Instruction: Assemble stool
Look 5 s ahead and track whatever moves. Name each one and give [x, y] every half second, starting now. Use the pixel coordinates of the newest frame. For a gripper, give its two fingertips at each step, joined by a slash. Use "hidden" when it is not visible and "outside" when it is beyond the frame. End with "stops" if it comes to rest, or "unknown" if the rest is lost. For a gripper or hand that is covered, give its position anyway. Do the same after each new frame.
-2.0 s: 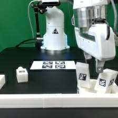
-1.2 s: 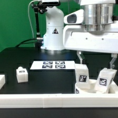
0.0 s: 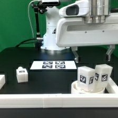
white tagged stool leg: [86, 79] [86, 79] [86, 79] [86, 79] [86, 79] [86, 79] [85, 79] [84, 79] [83, 78] [81, 77] [81, 77]
white tagged stool leg: [103, 77] [103, 77] [103, 77] [103, 77] [103, 77] [103, 77] [103, 77] [103, 78] [103, 78] [103, 79] [103, 80]
gripper: [81, 62]/[104, 60] [82, 63]/[99, 60] [83, 64]/[92, 60] [85, 66]/[82, 61] [85, 67]/[75, 61] [95, 70]/[81, 63] [96, 74]/[84, 68] [93, 73]/[85, 69] [90, 73]/[86, 69] [86, 72]/[86, 69] [85, 72]/[89, 69]

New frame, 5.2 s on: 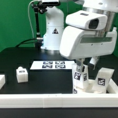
white tagged stool leg: [80, 77] [82, 76] [84, 75] [85, 75] [86, 76] [87, 77] [89, 78] [89, 79] stops
white tagged stool leg: [103, 80] [103, 81] [104, 82] [104, 82] [104, 82] [106, 81] [107, 81] stops
round white stool seat: [90, 89] [92, 89] [94, 89] [94, 89] [94, 89] [94, 89] stops
gripper: [82, 71]/[89, 69] [80, 70]/[90, 69] [81, 69]/[93, 70] [80, 70]/[91, 71] [79, 69]/[90, 72] [78, 70]/[86, 73] [83, 71]/[86, 74] [85, 71]/[86, 74] [91, 65]/[98, 69] [88, 65]/[102, 69] [86, 66]/[109, 66]

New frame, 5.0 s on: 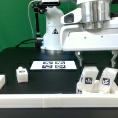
white tagged stool leg: [88, 79] [88, 79] [88, 79] [88, 79] [88, 79] [88, 79] [88, 80] [87, 80] [86, 80] stops
round white stool seat: [93, 89] [93, 89] [93, 89] [93, 89] [93, 89] [93, 89] [92, 89] [92, 89] [91, 89] [91, 89] [92, 89]
gripper: [86, 66]/[109, 66] [84, 67]/[108, 66] [83, 67]/[103, 64] [83, 69]/[96, 65] [84, 71]/[90, 66] [86, 74]/[86, 69] [85, 73]/[86, 70] [82, 73]/[87, 70] [79, 72]/[88, 71] [78, 72]/[89, 71] [79, 71]/[91, 72]

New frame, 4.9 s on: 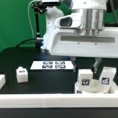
white tagged stool leg: [85, 81] [87, 80] [85, 80] [84, 79] stops
white tagged stool leg: [106, 80] [109, 79] [109, 80] [108, 80] stops
round white stool seat: [92, 89] [94, 89] stops
gripper: [79, 71]/[91, 72] [83, 71]/[95, 73] [85, 71]/[94, 73] [85, 70]/[90, 73] [84, 70]/[90, 74] [71, 64]/[86, 69] [72, 64]/[87, 70] [59, 58]/[79, 60] [47, 58]/[68, 60] [33, 67]/[55, 68] [28, 69]/[49, 69]

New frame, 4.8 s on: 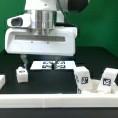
white tagged stool leg: [22, 75] [22, 75] [22, 75] [22, 75] [22, 75] [22, 75] [22, 75] [22, 75] [22, 75] [23, 75] [33, 68]
gripper: [30, 68]/[51, 69] [15, 72]/[36, 72] [11, 73]/[32, 73] [10, 76]/[30, 74] [14, 74]/[33, 72] [9, 72]/[28, 72] [12, 74]/[30, 73] [12, 75]/[30, 73] [15, 78]/[33, 76] [18, 77]/[28, 76] [26, 70]/[35, 70]

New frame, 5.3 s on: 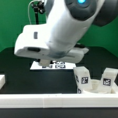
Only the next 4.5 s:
white tagged stool leg: [45, 60] [47, 63] [56, 55] [63, 53] [69, 55] [78, 55] [89, 56] [100, 57] [98, 60] [98, 62]
gripper: [38, 61]/[48, 62] [41, 65]/[51, 66] [50, 55]/[61, 57] [56, 51]/[67, 52] [66, 48]/[77, 49] [76, 48]/[86, 49] [86, 48]/[96, 48] [96, 51]/[106, 51] [94, 53]/[104, 53] [93, 54]/[103, 54]

